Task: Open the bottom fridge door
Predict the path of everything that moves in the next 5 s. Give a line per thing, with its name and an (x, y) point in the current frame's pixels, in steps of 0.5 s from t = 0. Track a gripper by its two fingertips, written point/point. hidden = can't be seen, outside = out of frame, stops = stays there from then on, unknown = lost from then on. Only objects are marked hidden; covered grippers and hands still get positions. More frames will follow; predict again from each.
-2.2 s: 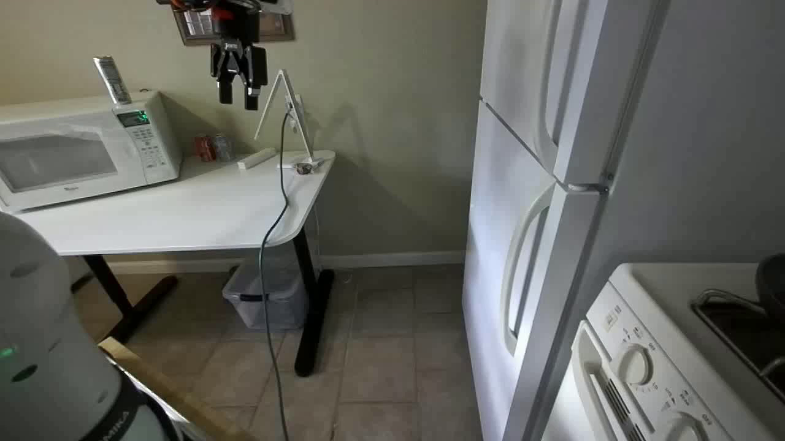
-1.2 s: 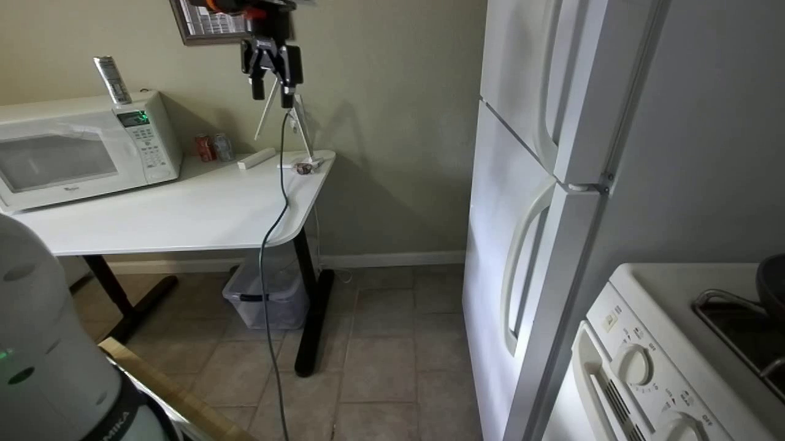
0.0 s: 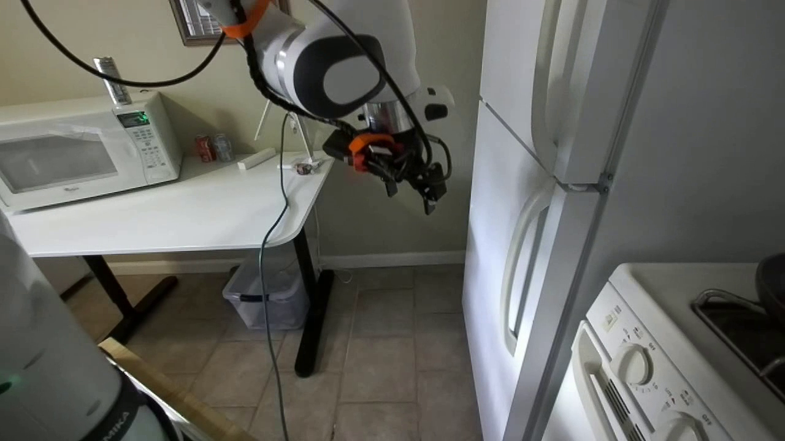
gripper: (430, 211)/(395, 196) (437, 241)/(400, 225) (443, 245)/(403, 228) (489, 261)/(441, 246) (508, 260)/(460, 246) (514, 265)/(467, 249) (514, 262)/(467, 248) (525, 288)/(476, 272) (509, 284)/(464, 263) (510, 282)/(465, 262) (520, 263)/(475, 245)

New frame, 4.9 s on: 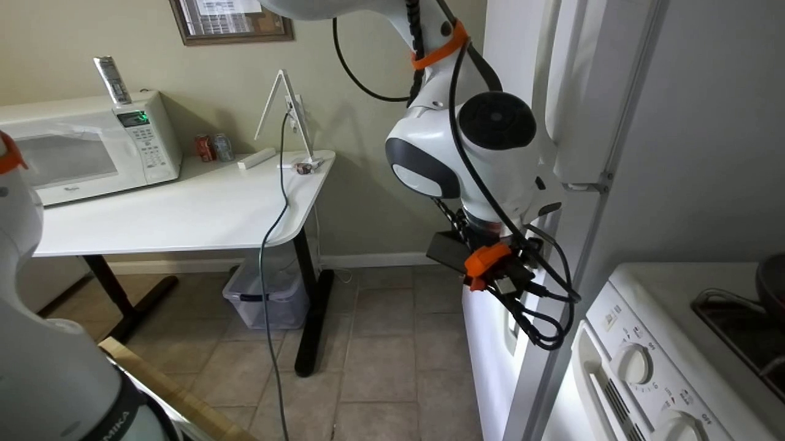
gripper: (517, 264)/(472, 246) (524, 258)/(479, 241) (519, 248)/(476, 232) (516, 254)/(471, 239) (511, 266)/(465, 251) (439, 272)/(399, 256) (401, 282)/(365, 261) (436, 290)/(399, 264) (491, 263)/(448, 240) (513, 235)/(471, 213) (507, 229)/(485, 217)

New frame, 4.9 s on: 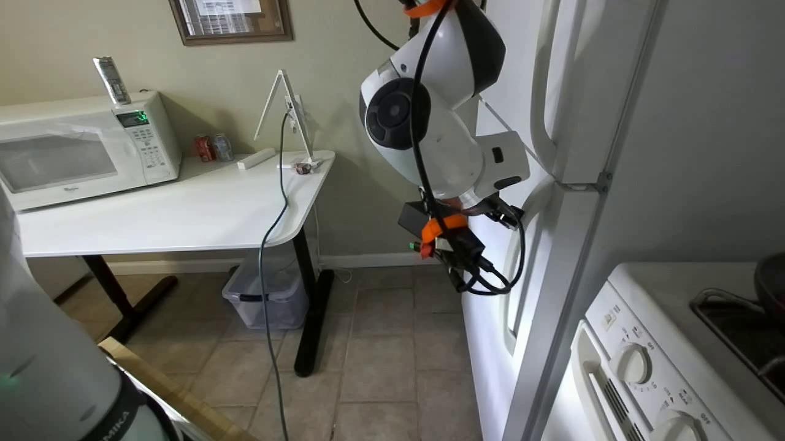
white fridge door: (515, 272) (515, 272) (515, 272) (515, 272) (513, 272) (498, 271) (482, 271) (460, 268) (438, 265) (423, 263) (430, 265)
gripper: (509, 223)/(484, 210) (508, 256)/(473, 235) (530, 240)/(490, 220) (527, 243)/(503, 232) (522, 245)/(510, 239) (504, 241)/(492, 237) (455, 238)/(444, 233) (377, 261)/(361, 253) (339, 316)/(310, 296) (370, 333)/(339, 310) (436, 294)/(404, 269)

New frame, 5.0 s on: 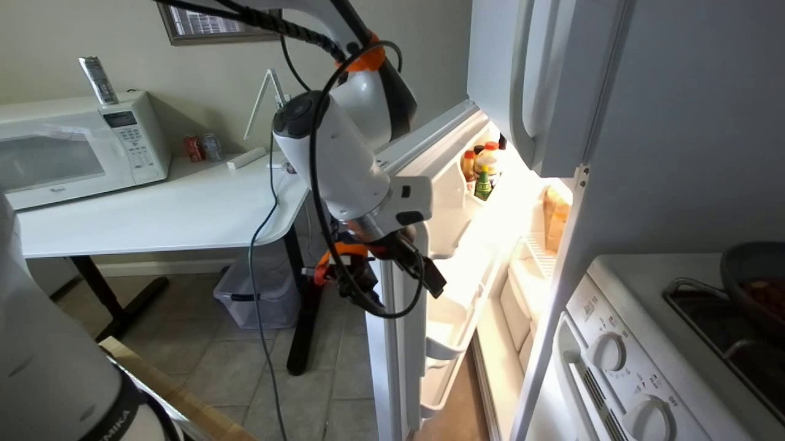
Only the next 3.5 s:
white fridge door: (430, 265) (434, 266) (424, 263) (406, 256) (389, 246) (381, 241) stops
gripper: (436, 294)/(404, 269) (461, 257)/(428, 233) (439, 260)/(406, 236) (381, 240)/(348, 221) (321, 219)/(285, 202) (357, 241)/(323, 222) (403, 261)/(374, 237) (414, 267)/(390, 239)

